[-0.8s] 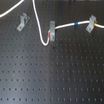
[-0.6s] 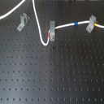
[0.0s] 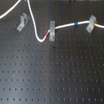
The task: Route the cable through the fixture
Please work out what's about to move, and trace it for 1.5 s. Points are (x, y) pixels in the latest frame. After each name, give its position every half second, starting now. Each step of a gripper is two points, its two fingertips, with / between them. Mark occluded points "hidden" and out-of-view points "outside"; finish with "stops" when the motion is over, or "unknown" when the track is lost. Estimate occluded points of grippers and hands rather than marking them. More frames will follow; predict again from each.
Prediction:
white cable with colored bands: (46, 37) (45, 36) (46, 33) (46, 32)
robot gripper: (25, 1)/(26, 0) (24, 4)/(25, 2) (20, 8)/(22, 6) (18, 14)/(19, 12)

